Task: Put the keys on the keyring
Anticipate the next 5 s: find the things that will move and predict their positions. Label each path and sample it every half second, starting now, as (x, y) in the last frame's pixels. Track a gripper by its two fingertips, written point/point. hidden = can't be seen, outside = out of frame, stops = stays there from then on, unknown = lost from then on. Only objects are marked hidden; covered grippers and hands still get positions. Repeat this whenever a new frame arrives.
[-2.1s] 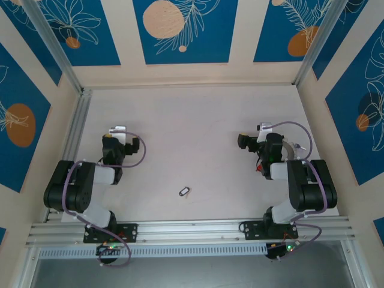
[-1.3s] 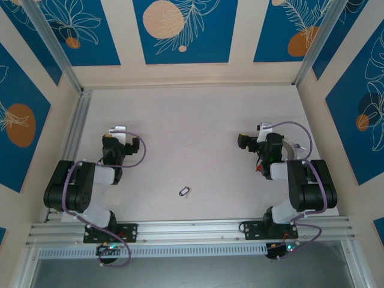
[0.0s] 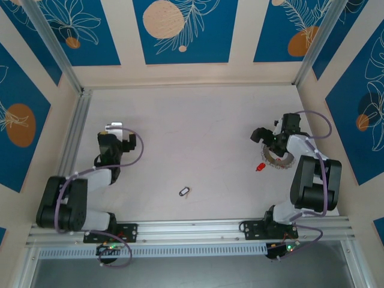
large metal keyring with red tags: (278, 154) (278, 154) (278, 153) (277, 153) (277, 153) (276, 153) (271, 151) (260, 149) (251, 149) (242, 149) (241, 149)
robot's left gripper: (109, 132)/(131, 132) (145, 123)/(165, 128) (151, 130)/(168, 137) (151, 133)/(168, 139) (151, 137)/(168, 143) (151, 137)/(168, 143) (150, 138)/(167, 144) (152, 145)/(168, 148) (171, 147)/(187, 150) (171, 136)/(186, 139) (173, 132)/(187, 134)
robot's right gripper: (254, 138)/(271, 148) (255, 142)/(271, 152) (248, 137)/(265, 145) (234, 135)/(252, 139) (254, 142)/(268, 145) (255, 144)/(265, 145) (254, 144)/(259, 144) (236, 147)/(240, 147) (214, 144)/(221, 144) (224, 132)/(233, 133) (220, 145)/(230, 145)

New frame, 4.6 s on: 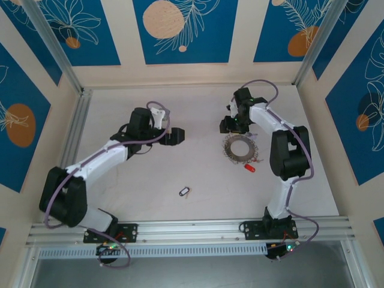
large metal keyring with red tags: (241, 149) (241, 149) (241, 149) (240, 149) (239, 148) (232, 150) (208, 148) (185, 142) (199, 142) (196, 148) (186, 151)
robot's left gripper: (169, 132)/(185, 134) (174, 130)/(188, 133) (176, 127)/(190, 130) (177, 127)/(190, 129) (177, 127)/(190, 129) (177, 127)/(190, 129) (173, 115)/(182, 119) (176, 121)/(177, 125) (177, 121)/(177, 125) (182, 125)/(181, 131) (186, 129)/(186, 132)
robot's right gripper: (223, 132)/(232, 132) (221, 146)/(230, 146) (225, 147)/(231, 147) (224, 146)/(227, 147) (224, 147)/(225, 147) (222, 146)/(222, 146) (208, 132)/(208, 132) (197, 127)/(197, 127) (192, 124)/(192, 124) (189, 128)/(189, 128) (186, 130)/(186, 130)

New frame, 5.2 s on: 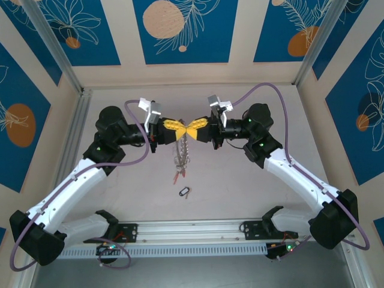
large metal keyring with red tags: (182, 151) (179, 155) (199, 151) (197, 161) (187, 166) (182, 167) (185, 168) (193, 166) (194, 164) (188, 160) (191, 161)
robot's left gripper: (186, 130)/(186, 130) (186, 134)/(186, 134) (189, 135)/(189, 135) (189, 147)/(189, 147) (187, 151)/(187, 151) (187, 152)/(187, 152) (187, 152)/(187, 152) (186, 144)/(185, 162) (187, 144)/(187, 155) (190, 141)/(191, 147) (191, 142)/(191, 143)
robot's right gripper: (186, 130)/(186, 130) (187, 136)/(186, 133) (194, 141)/(195, 134) (196, 147)/(197, 140) (191, 158)/(191, 152) (189, 157)/(189, 151) (188, 153)/(188, 153) (193, 151)/(193, 151) (193, 147)/(193, 147) (191, 145)/(191, 145) (191, 142)/(191, 142)

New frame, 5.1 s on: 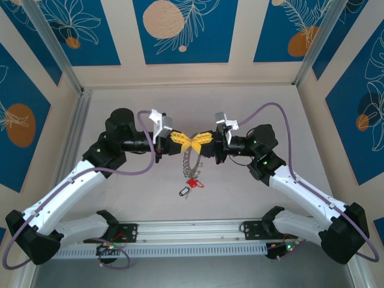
large metal keyring with red tags: (192, 161) (194, 168) (191, 170) (188, 172) (194, 168) (190, 168) (191, 162) (193, 167) (166, 152) (170, 161) (163, 156)
robot's left gripper: (191, 143)/(191, 143) (189, 149)/(189, 150) (188, 153)/(188, 153) (188, 155)/(188, 156) (188, 150)/(188, 158) (191, 148)/(191, 154) (193, 149)/(193, 150) (190, 149)/(190, 149) (170, 142)/(170, 143) (166, 143)/(166, 143) (149, 131)/(149, 131)
robot's right gripper: (191, 143)/(191, 142) (194, 154)/(195, 145) (193, 158)/(194, 150) (189, 156)/(189, 155) (193, 153)/(193, 153) (193, 150)/(193, 150) (194, 148)/(194, 148) (194, 152)/(195, 141) (202, 165)/(207, 153) (196, 175)/(206, 168) (184, 186)/(194, 180)

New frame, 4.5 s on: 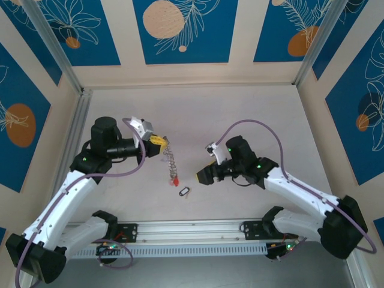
large metal keyring with red tags: (170, 161) (163, 156) (156, 152) (149, 148) (153, 146) (156, 144) (162, 148) (174, 168) (179, 163) (178, 170) (177, 170)
key with black tag: (185, 192) (185, 192) (185, 192) (185, 192) (186, 194) (187, 195) (193, 173) (192, 163) (188, 161) (184, 161) (183, 159)
robot's left gripper: (166, 143)/(166, 143) (148, 131)/(149, 131) (146, 132)/(146, 132) (147, 131)/(147, 131) (146, 131)/(147, 131) (147, 131)/(147, 131) (154, 135)/(154, 135) (170, 150)/(170, 150) (177, 153)/(177, 153) stops
robot's right gripper: (196, 176)/(206, 168) (184, 186)/(194, 180) (183, 189)/(189, 184) (185, 190)/(190, 185) (186, 188)/(187, 187) (189, 187)/(189, 187) (194, 170)/(194, 170) (192, 158)/(192, 158) (188, 156)/(188, 156) (184, 155)/(184, 155) (184, 155)/(184, 155)

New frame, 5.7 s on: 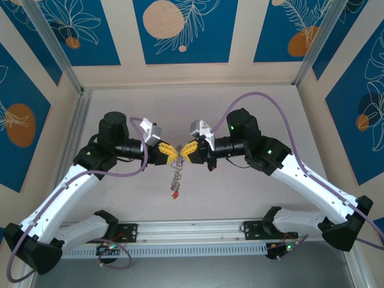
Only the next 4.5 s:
large metal keyring with red tags: (177, 171) (178, 171) (178, 172) (178, 172) (179, 172) (179, 169) (178, 166) (178, 166) (178, 167) (181, 164)
robot's right gripper: (182, 154)/(182, 154) (178, 155)/(178, 155) (181, 158)/(181, 158) (183, 159)/(183, 159) (183, 161)/(183, 161) (187, 164)/(188, 154) (186, 156)/(187, 145) (180, 156)/(180, 148) (179, 154)/(179, 148) (181, 150)/(181, 150)

